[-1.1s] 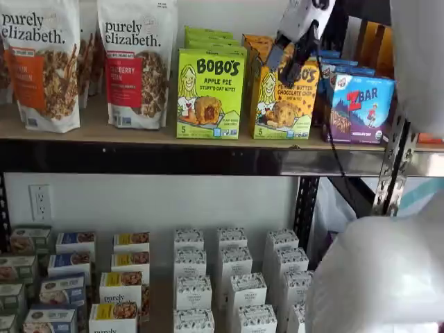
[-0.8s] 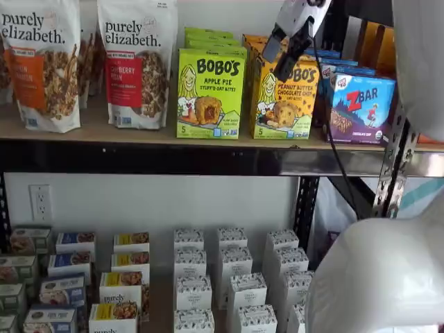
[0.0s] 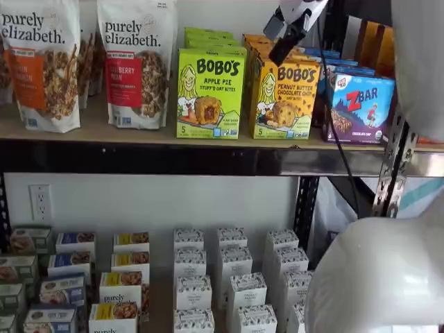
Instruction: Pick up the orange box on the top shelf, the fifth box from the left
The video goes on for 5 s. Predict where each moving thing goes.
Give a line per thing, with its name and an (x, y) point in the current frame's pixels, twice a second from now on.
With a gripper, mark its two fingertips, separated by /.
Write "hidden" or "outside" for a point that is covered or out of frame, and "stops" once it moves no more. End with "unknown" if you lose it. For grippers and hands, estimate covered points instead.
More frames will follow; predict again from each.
robot gripper: (269, 36)/(275, 62) (273, 43)/(280, 69) (277, 50)/(284, 76) (282, 58)/(292, 85) (284, 63)/(294, 90) (285, 65)/(294, 92) (286, 70)/(294, 93) (289, 78)/(294, 92) (290, 83)/(294, 92) stops

